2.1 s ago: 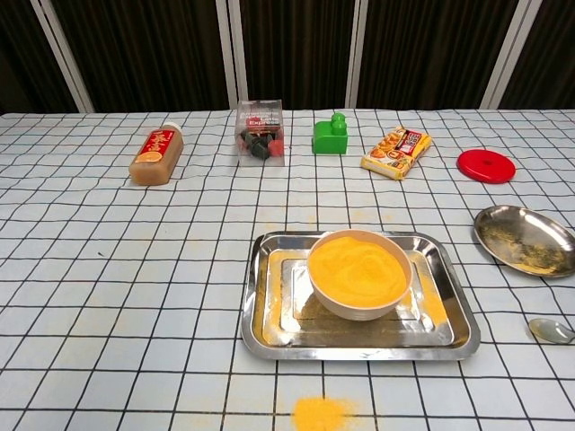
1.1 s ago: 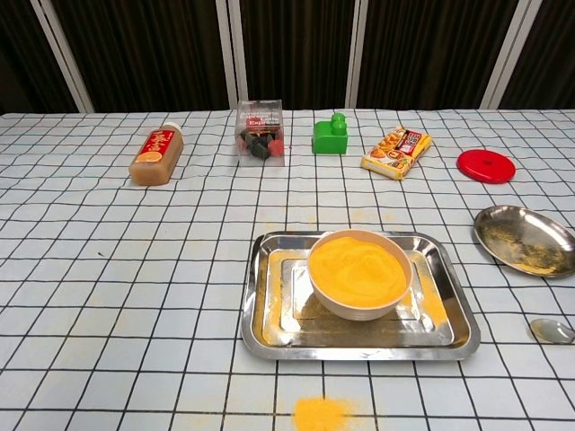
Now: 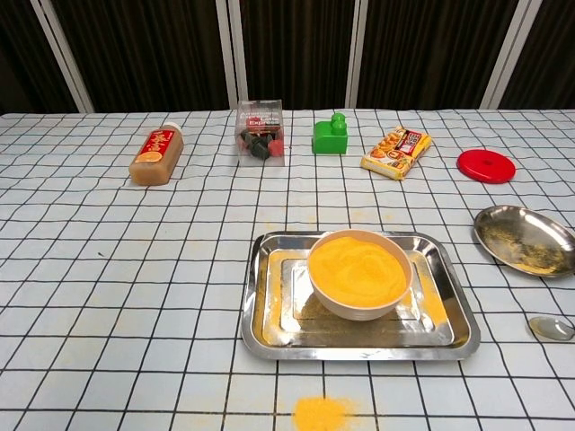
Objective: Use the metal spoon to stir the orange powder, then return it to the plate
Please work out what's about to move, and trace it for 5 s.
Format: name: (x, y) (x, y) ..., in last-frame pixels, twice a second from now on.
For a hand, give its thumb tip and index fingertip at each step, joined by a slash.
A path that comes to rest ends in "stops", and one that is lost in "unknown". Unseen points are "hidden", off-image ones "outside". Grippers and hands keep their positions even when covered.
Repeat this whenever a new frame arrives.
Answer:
metal spoon: (556, 330) (553, 318) (554, 288) (556, 264) (545, 241) (498, 221) (435, 226) (405, 256) (402, 259) stops
silver five-fingered robot hand: outside outside outside outside outside (530, 215)/(552, 205) (487, 221)/(508, 210) (452, 252)/(471, 241) (448, 256)/(465, 245) (455, 253)/(461, 239) (467, 268)/(456, 224)

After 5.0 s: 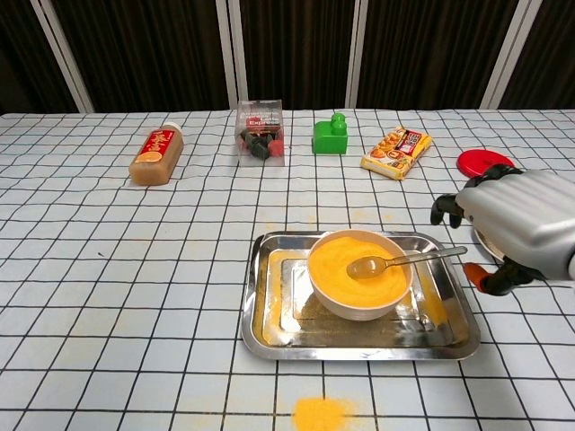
silver five-fingered robot hand: (467, 268)/(456, 224) (536, 260)/(512, 186) outside outside (573, 211)/(569, 150) (516, 220)/(516, 182) (454, 243)/(460, 220) (432, 258)/(439, 235) (424, 267)/(430, 243) (421, 270)/(428, 246) (421, 271)/(429, 250)

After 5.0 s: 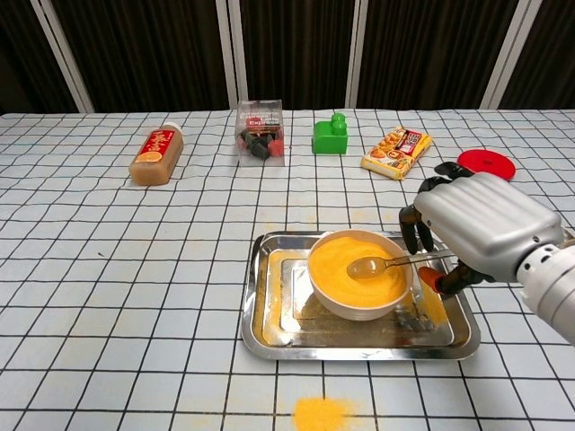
metal spoon: (402, 260) (402, 260) (402, 261) (402, 259) (396, 247) (396, 239) (402, 235) (409, 242) (410, 268) (392, 259) (395, 253)
bowl of orange powder: (359, 274) (359, 274) (359, 274) (359, 274) (359, 274) (359, 274) (359, 274) (360, 274) (356, 277) (348, 288) (346, 290)
silver five-fingered robot hand: (421, 271)/(429, 250) (421, 269)/(429, 250) (423, 261)/(432, 248) (423, 256)/(437, 250) (417, 245)/(436, 245) (417, 237)/(439, 239) (424, 232)/(441, 232) (427, 241)/(439, 240) (418, 272)/(431, 267) (407, 262)/(422, 255) (412, 254)/(428, 250)

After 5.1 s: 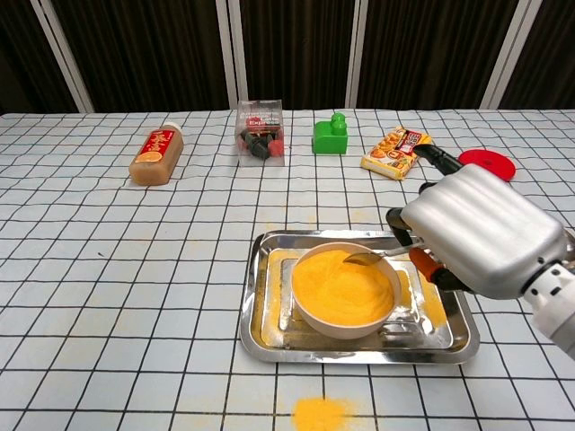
metal spoon: (396, 251) (402, 277) (384, 276) (377, 276) (384, 289) (398, 291) (404, 287) (406, 299) (406, 305) (400, 293) (395, 276)
bowl of orange powder: (346, 290) (345, 295) (340, 304) stops
silver five-fingered robot hand: (413, 253)/(429, 249) (412, 281)/(429, 276) (402, 278)/(418, 271) (398, 278)/(414, 271) (407, 289)/(424, 283) (421, 292)/(438, 286) (427, 288)/(444, 283) (432, 300)/(448, 293) (431, 306)/(448, 299) (424, 294)/(442, 288) (419, 277)/(440, 274)

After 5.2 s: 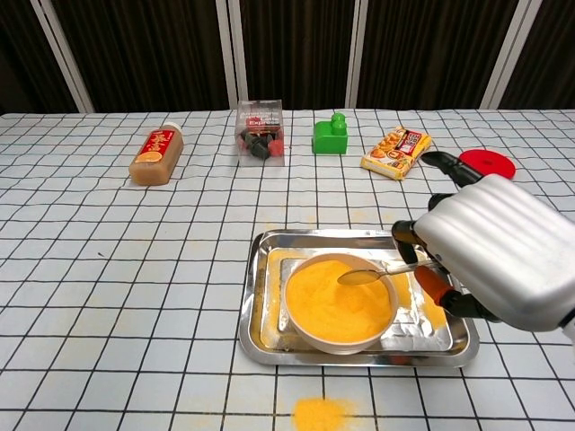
metal spoon: (394, 270) (401, 279) (397, 286) (385, 286) (394, 270) (432, 226) (533, 196) (546, 232) (545, 243) stops
silver five-fingered robot hand: (419, 271)/(441, 270) (422, 280)/(443, 278) (419, 288)/(439, 284) (411, 288)/(432, 282) (422, 271)/(445, 268) (466, 226)/(490, 228) (568, 191)/(573, 189) outside outside outside outside

